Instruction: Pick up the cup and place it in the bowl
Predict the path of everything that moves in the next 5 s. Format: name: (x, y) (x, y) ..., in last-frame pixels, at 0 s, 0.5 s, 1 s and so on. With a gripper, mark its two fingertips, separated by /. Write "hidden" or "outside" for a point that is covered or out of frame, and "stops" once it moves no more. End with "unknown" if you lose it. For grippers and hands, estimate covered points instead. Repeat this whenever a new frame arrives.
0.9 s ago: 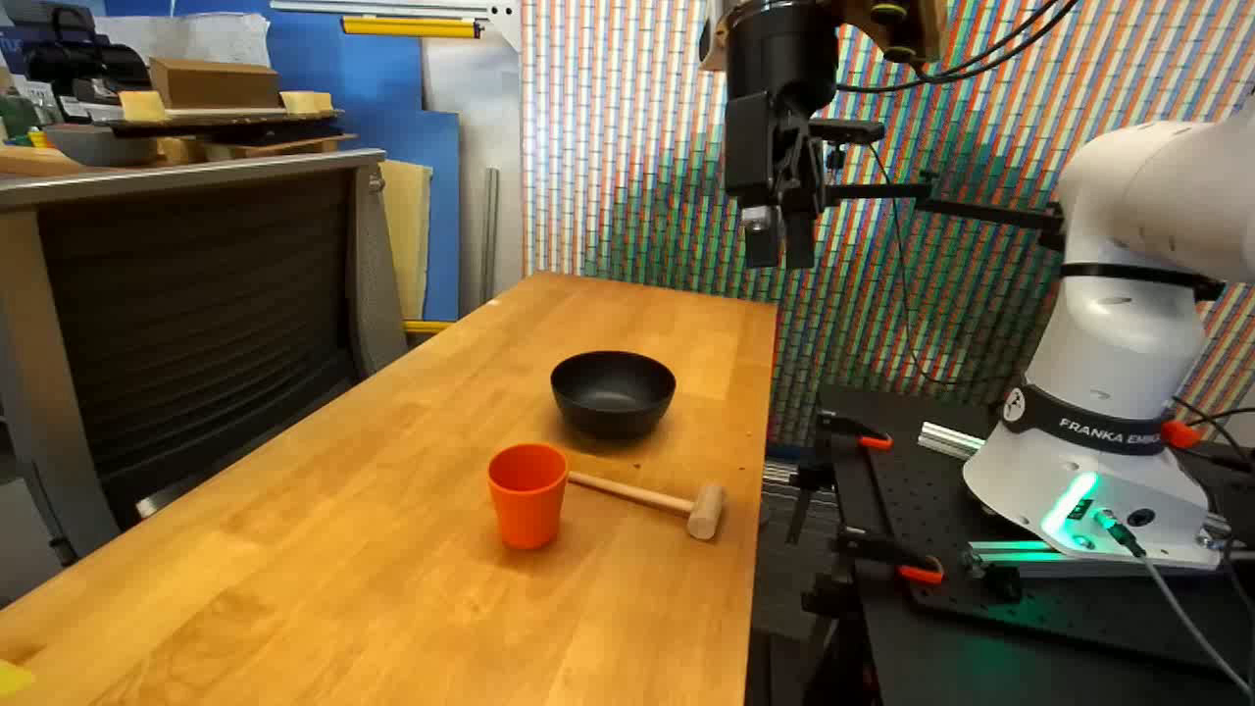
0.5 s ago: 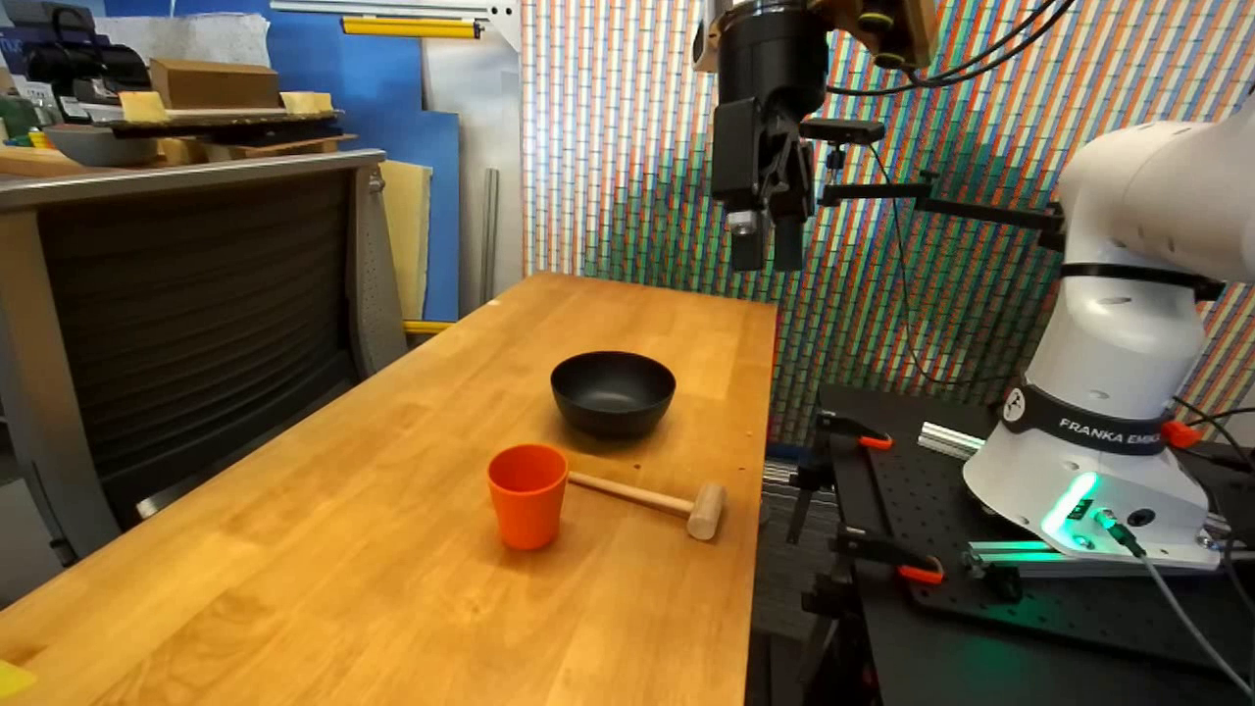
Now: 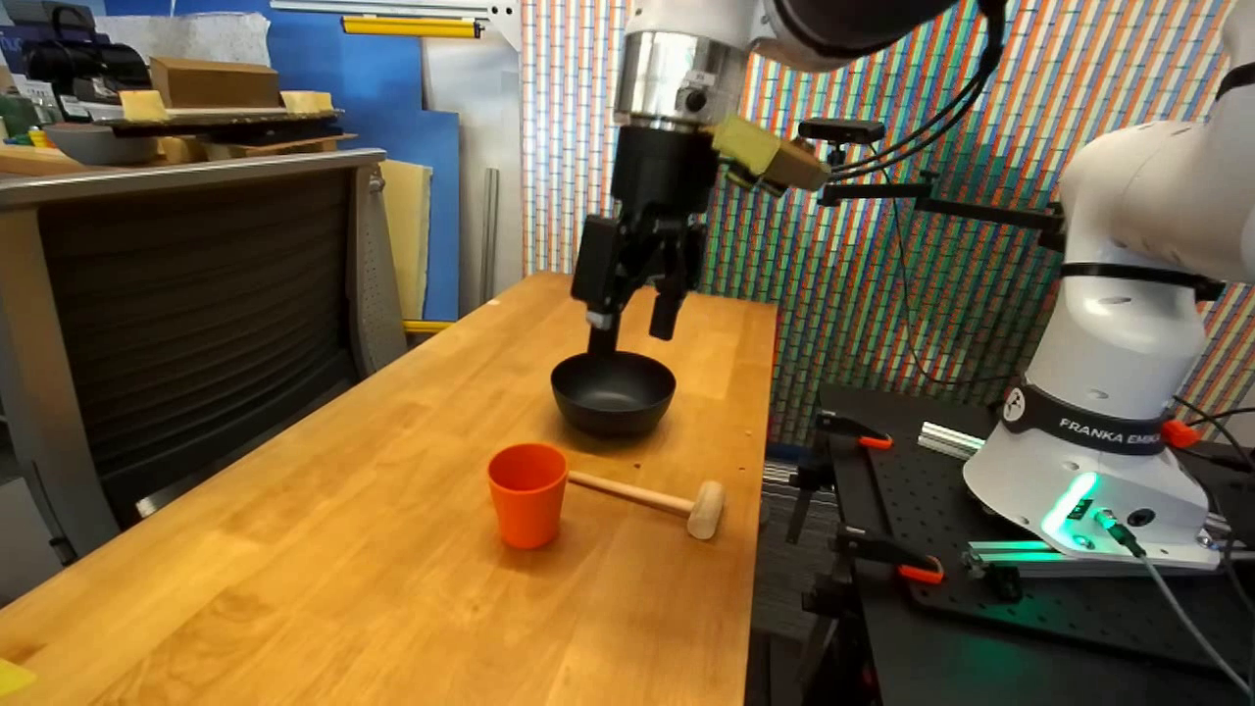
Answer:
orange cup: (527, 494) (527, 494) (527, 494) (533, 496) (518, 479) (547, 350) (638, 367) (616, 398) (611, 406) stops
gripper: (658, 338)/(604, 357) (594, 375)/(543, 415) (582, 433)/(539, 476) (563, 475)/(550, 491) (545, 464)/(540, 469) (572, 345)/(566, 348) (675, 357)/(669, 359) (648, 411)/(642, 412) (626, 410)/(590, 418) (634, 341)/(568, 365) (666, 279)/(612, 305)

